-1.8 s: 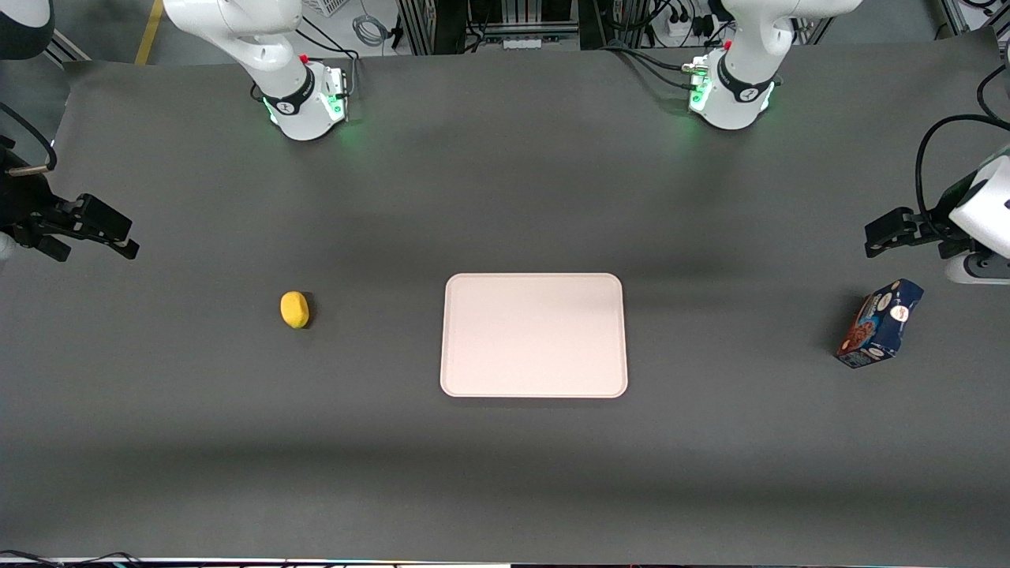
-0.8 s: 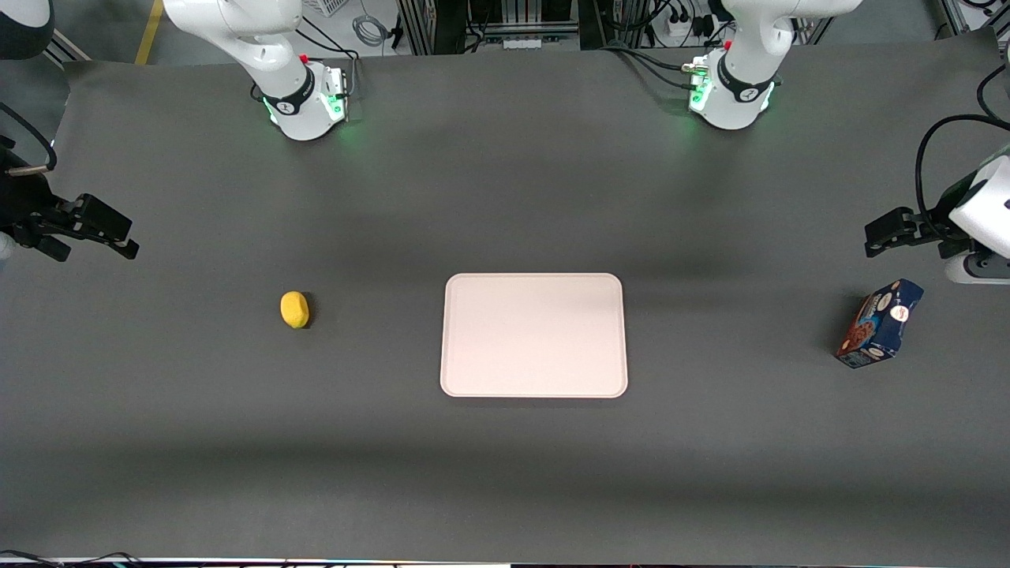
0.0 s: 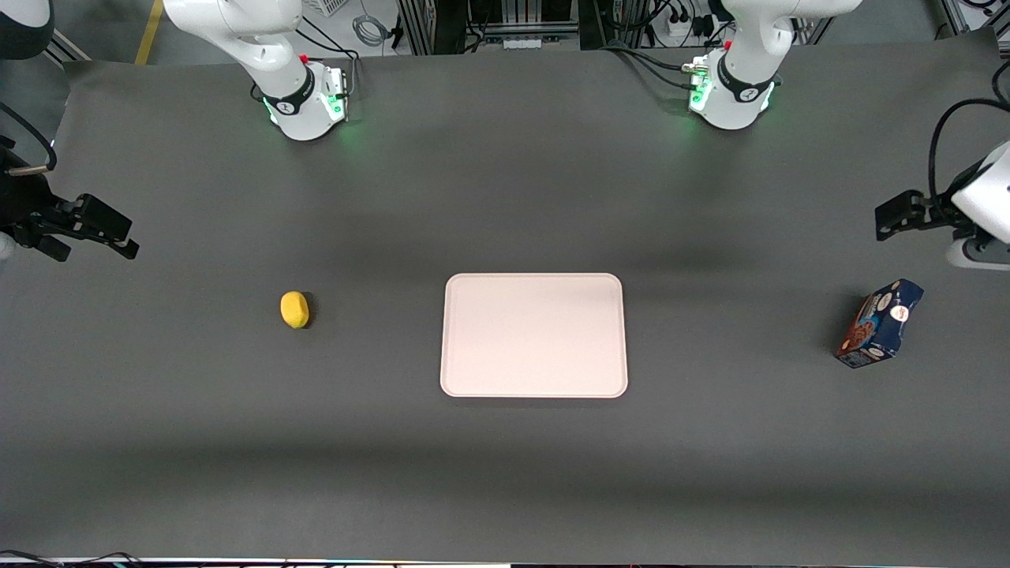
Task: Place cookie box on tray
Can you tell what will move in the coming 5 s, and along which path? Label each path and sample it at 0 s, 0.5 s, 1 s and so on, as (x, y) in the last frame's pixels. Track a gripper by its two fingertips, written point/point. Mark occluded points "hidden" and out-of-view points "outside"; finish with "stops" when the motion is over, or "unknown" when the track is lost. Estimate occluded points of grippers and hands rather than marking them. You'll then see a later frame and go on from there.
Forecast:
right gripper: (879, 237)/(953, 240) (924, 220)/(997, 252) (922, 235)/(990, 268) (899, 249)/(959, 281) (883, 270)/(938, 303) (871, 284)/(923, 316) (864, 292)/(913, 323) (859, 297)/(905, 327) (861, 303)/(897, 328) (868, 309)/(893, 327) (879, 315)/(904, 333)

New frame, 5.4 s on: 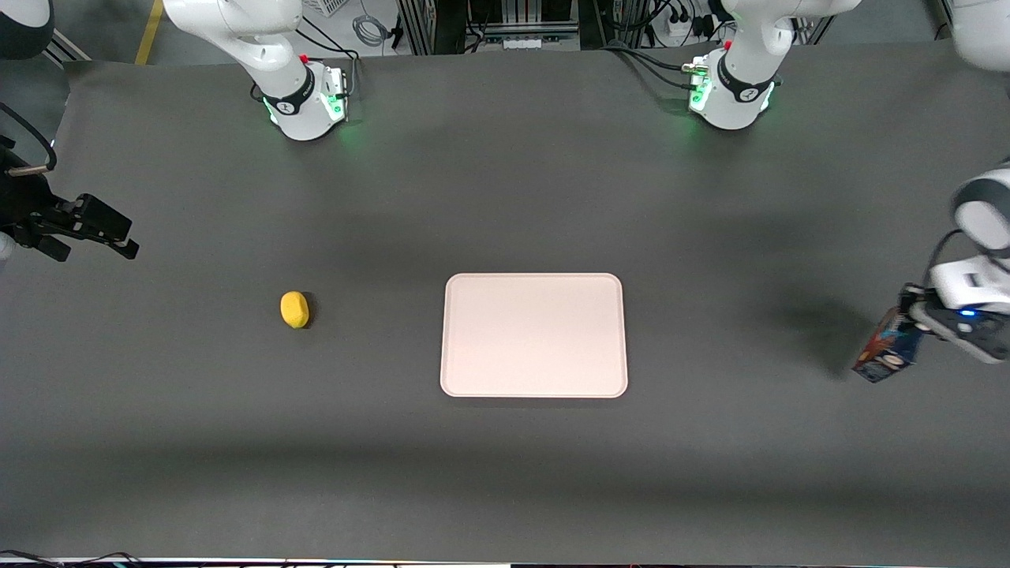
blue cookie box: (895, 342) (1004, 339) (965, 324) (771, 307) (653, 305) (605, 323) (604, 332) stops
right gripper: (896, 317)/(923, 336) outside outside (769, 302)/(802, 310) (643, 305)/(672, 309) (593, 327)/(619, 329) (590, 341)/(619, 342) (584, 339)/(626, 341) (613, 317)/(671, 324) (729, 278)/(798, 287) (825, 260)/(898, 264)

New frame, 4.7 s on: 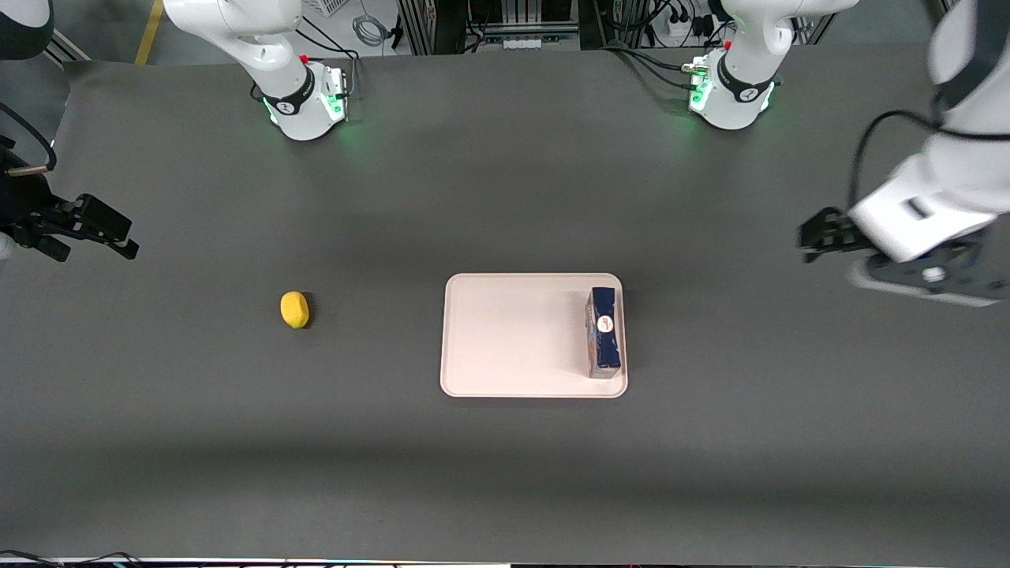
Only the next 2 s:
right gripper: (806, 259)/(879, 265) (842, 260)/(915, 264) (817, 263)/(890, 266) (814, 254)/(887, 257) (816, 254)/(888, 257)

